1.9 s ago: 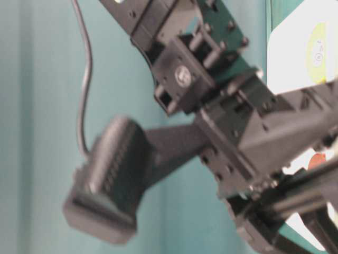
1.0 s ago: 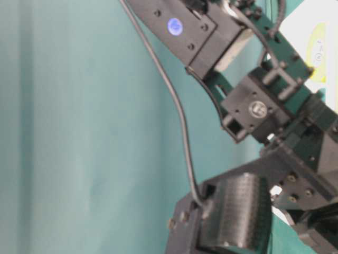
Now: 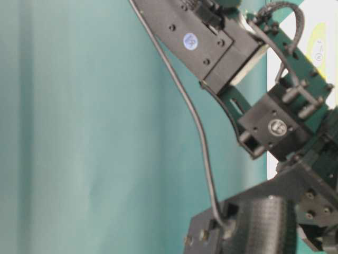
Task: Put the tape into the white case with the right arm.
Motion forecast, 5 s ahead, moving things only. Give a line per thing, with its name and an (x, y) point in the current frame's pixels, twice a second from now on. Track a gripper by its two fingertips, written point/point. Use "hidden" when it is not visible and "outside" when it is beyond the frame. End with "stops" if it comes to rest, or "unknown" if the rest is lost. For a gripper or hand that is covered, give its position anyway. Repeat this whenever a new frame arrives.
blue tape roll: hidden hidden hidden hidden (312, 201) (270, 169) (264, 161) (276, 163) (300, 158) stops
robot's right gripper: outside outside outside outside (282, 196)/(277, 195) (251, 170)/(249, 169) (250, 161)/(248, 159) (249, 166)/(247, 165) (260, 170)/(243, 157) (273, 114)/(254, 108) (267, 12)/(248, 17)

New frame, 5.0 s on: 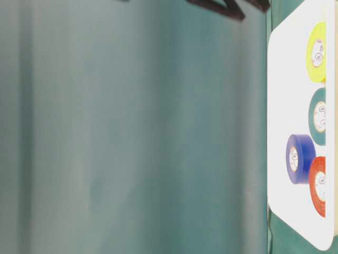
robot's right gripper: (267, 8)/(248, 14) outside outside outside outside outside outside/(334, 67) outside outside outside outside

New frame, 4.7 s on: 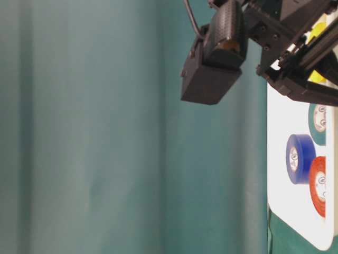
black tape roll: hidden hidden hidden (334, 112) (318, 101) (293, 77) (277, 63) (287, 69) (302, 78) stops
robot's right gripper: outside outside outside outside outside (291, 75)/(288, 75) (287, 63)/(284, 62) (287, 62)/(284, 62) (297, 61)/(277, 58) (288, 15)/(268, 16) outside

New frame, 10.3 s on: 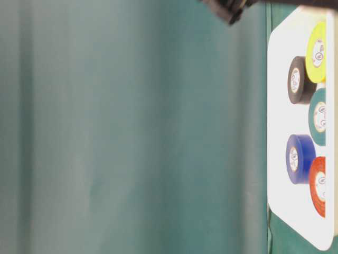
white tape roll: hidden (318, 71) (278, 103) (274, 115) (285, 119) (293, 121) stops
robot's right gripper: outside (305, 73)/(299, 76) (266, 103)/(263, 103) (265, 114)/(263, 113) (266, 114)/(262, 113) (277, 101)/(260, 97) (272, 39)/(255, 41) outside outside outside outside

